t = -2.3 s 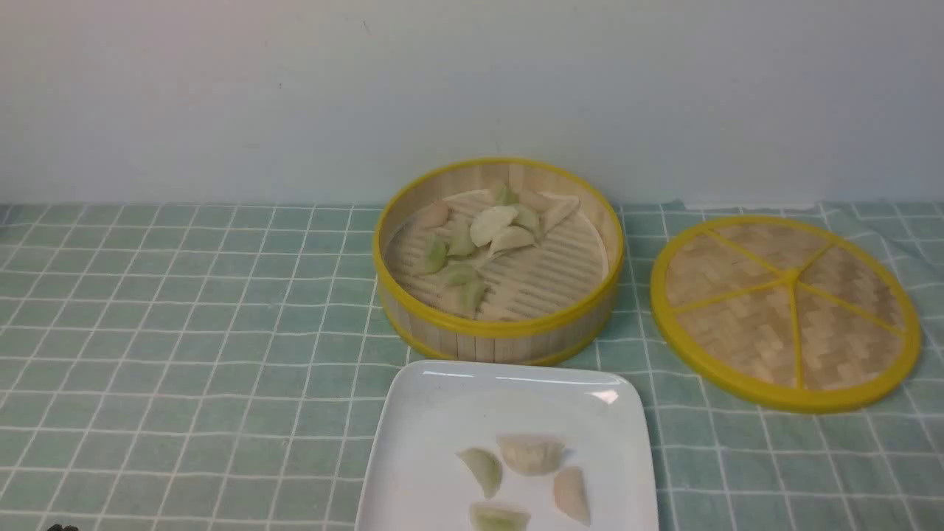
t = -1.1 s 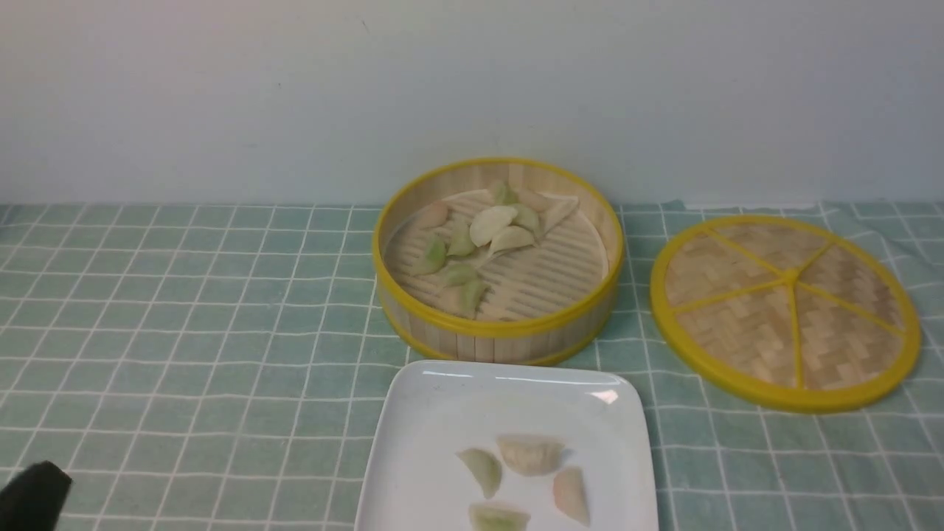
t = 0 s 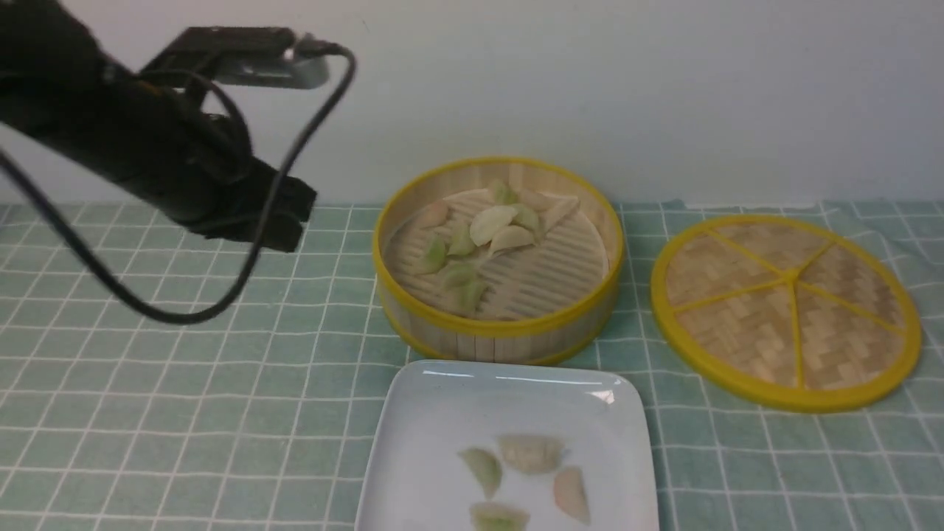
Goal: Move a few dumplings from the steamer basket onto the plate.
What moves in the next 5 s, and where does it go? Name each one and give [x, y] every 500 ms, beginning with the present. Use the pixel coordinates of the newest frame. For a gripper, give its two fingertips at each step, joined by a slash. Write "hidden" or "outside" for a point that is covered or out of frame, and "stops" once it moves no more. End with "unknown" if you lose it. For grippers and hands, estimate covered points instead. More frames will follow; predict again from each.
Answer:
green dumpling: [431, 257] [431, 257] [431, 257] hidden hidden [434, 487] [428, 505] stops
robot's left gripper: [303, 225]/[303, 225] [431, 219]/[433, 220] [421, 240]/[450, 256] [420, 198]/[431, 204] [445, 297]/[458, 304] [442, 473]/[457, 483] [399, 434]/[424, 455] [289, 348]/[289, 348] [208, 389]/[208, 389] [180, 379]/[180, 379] [178, 378]/[178, 378]
robot's right gripper: outside [940, 300]/[940, 300] [940, 299]/[940, 299] outside outside [876, 236]/[876, 236] [699, 171]/[700, 171] [562, 210]/[569, 206] [521, 237]/[548, 218] [518, 251]/[526, 244] [544, 212]/[544, 212]

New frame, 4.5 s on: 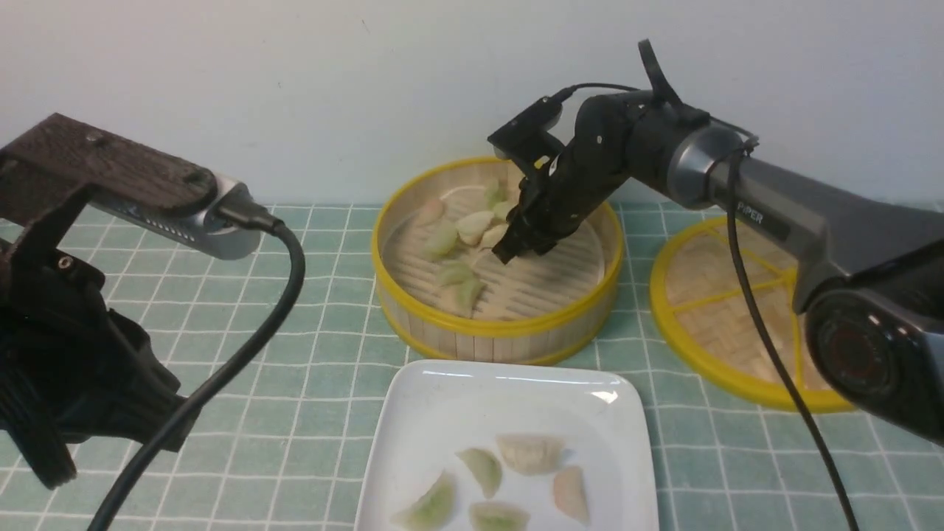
white dumpling: [500, 237] [499, 243] [499, 243] [542, 305] [586, 366] [583, 418] [570, 435] stops
robot's left gripper: [180, 379]/[180, 379] [178, 378]/[178, 378] [174, 376]/[174, 376] [161, 369]/[161, 369] [162, 367]/[162, 367] [173, 352]/[173, 352] [175, 350]/[175, 350] [253, 277]/[253, 277] [275, 236]/[275, 236] [170, 380]/[170, 380] [165, 447]/[165, 447]
robot's right gripper: [518, 251]/[526, 244] [544, 212]/[544, 212] [497, 247]/[517, 230] [517, 248]/[532, 237] [607, 289]/[627, 278] [581, 445]/[600, 432] [603, 355]/[623, 344] outside outside outside outside

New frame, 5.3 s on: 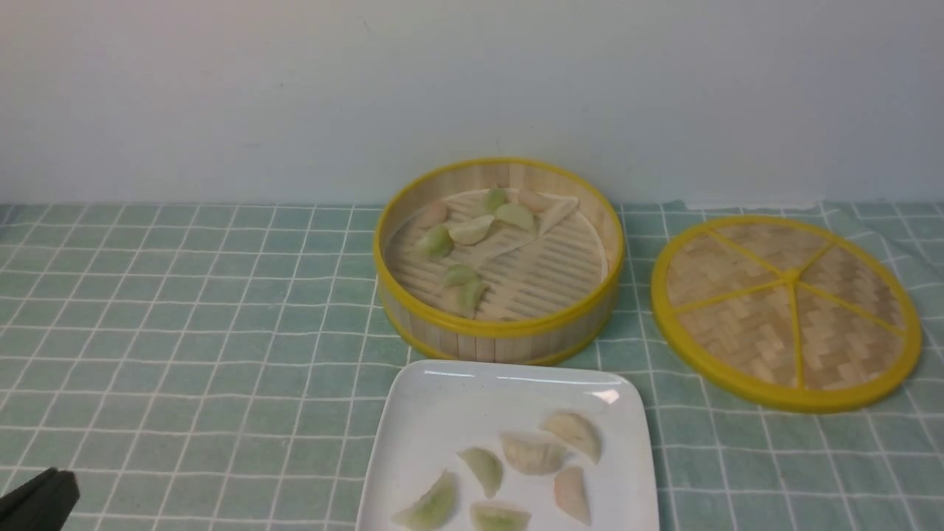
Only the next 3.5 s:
robot's left gripper: [80, 470]/[80, 470] [83, 527]/[83, 527] stops

